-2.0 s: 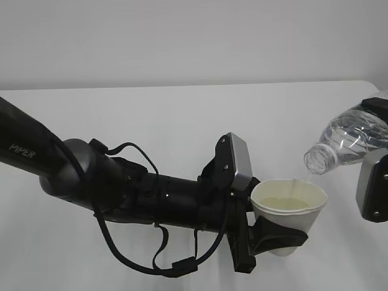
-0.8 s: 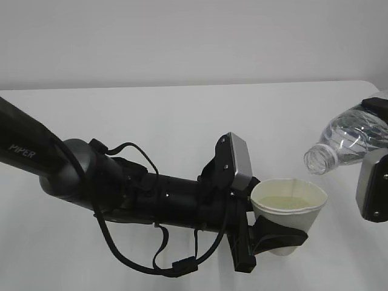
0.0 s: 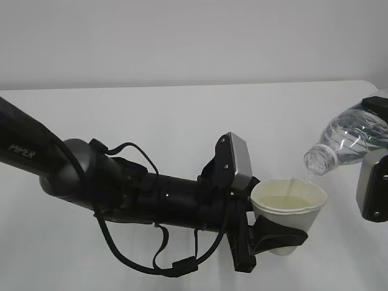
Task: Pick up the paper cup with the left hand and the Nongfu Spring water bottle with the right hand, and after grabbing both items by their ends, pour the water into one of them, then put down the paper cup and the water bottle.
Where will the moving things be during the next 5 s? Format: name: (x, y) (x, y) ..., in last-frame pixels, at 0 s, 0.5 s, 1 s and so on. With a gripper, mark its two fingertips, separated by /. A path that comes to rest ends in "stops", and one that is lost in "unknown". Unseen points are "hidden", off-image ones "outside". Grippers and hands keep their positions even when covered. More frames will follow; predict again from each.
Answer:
white paper cup: (287, 215) (287, 215) (287, 215) (286, 211) (284, 203) (282, 200) (279, 195) (275, 186) (270, 176) (269, 170) (267, 167)
clear water bottle with green label: (375, 125) (375, 125) (375, 125) (376, 125) (378, 126) (381, 119) (382, 109) (382, 103) (374, 105) (360, 113) (351, 114)
robot's left gripper: (295, 211)/(304, 236) (295, 211)/(304, 236) (295, 211)/(304, 236) (294, 211)/(303, 236) (291, 197)/(302, 219) (290, 195)/(301, 218) (284, 192)/(296, 213) (280, 183)/(293, 202) (275, 172)/(289, 188) (273, 168)/(287, 184) (271, 164)/(285, 180)
robot's right gripper: (366, 126)/(370, 102) (366, 126)/(370, 102) (366, 126)/(370, 102) (365, 127)/(371, 103) (362, 127)/(374, 103) (360, 127)/(377, 104) (361, 106)/(387, 91) (361, 99)/(387, 93) (351, 114)/(376, 109) (334, 126)/(356, 122) (326, 132)/(347, 129)

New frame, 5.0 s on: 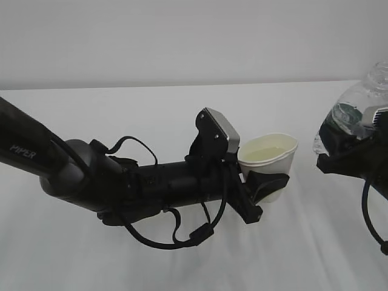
white paper cup: (267, 167) (267, 166) (266, 165) (265, 167) (265, 168) (265, 168) (265, 168) (263, 165) (261, 156) (242, 141) (205, 122)
clear water bottle with green label: (350, 114) (337, 116) (324, 118) (315, 123) (312, 130) (310, 130) (308, 130) stops
robot's left gripper: (270, 164)/(285, 179) (269, 162)/(283, 177) (269, 162)/(283, 177) (267, 165)/(281, 180) (266, 165)/(281, 180) (266, 165)/(281, 180) (266, 165)/(281, 180) (264, 162)/(279, 176) (262, 158)/(277, 172) (258, 141)/(274, 153) (220, 106)/(235, 114)
robot's right gripper: (324, 132)/(346, 129) (310, 132)/(329, 130) (300, 135)/(319, 132) (294, 137)/(312, 135) (293, 145)/(310, 143) (288, 145)/(311, 142) (284, 145)/(311, 141) (305, 158)/(335, 154) (331, 166)/(365, 161) (346, 181)/(382, 173) (348, 189)/(384, 182)

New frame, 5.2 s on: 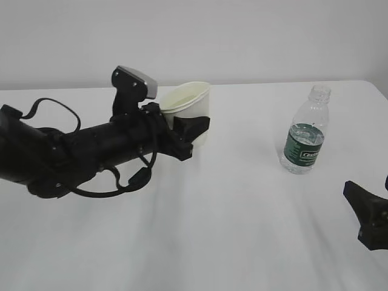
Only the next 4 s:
white paper cup: (187, 113) (135, 136) (102, 149) (78, 143) (54, 132) (61, 133) (76, 135) (82, 134) (86, 137)
robot's left gripper: (192, 114)/(207, 122) (140, 135)/(154, 141) (108, 152)/(124, 159) (73, 136)/(92, 140) (51, 134)/(71, 135) (58, 154)/(77, 156) (77, 138)/(95, 140) (84, 139)/(101, 140) (89, 141)/(105, 143)
robot's right gripper: (348, 189)/(384, 182) (348, 189)/(384, 182) (345, 191)/(380, 182) (344, 191)/(380, 182) (342, 192)/(377, 183) (338, 193)/(373, 183) (336, 194)/(371, 184) stops

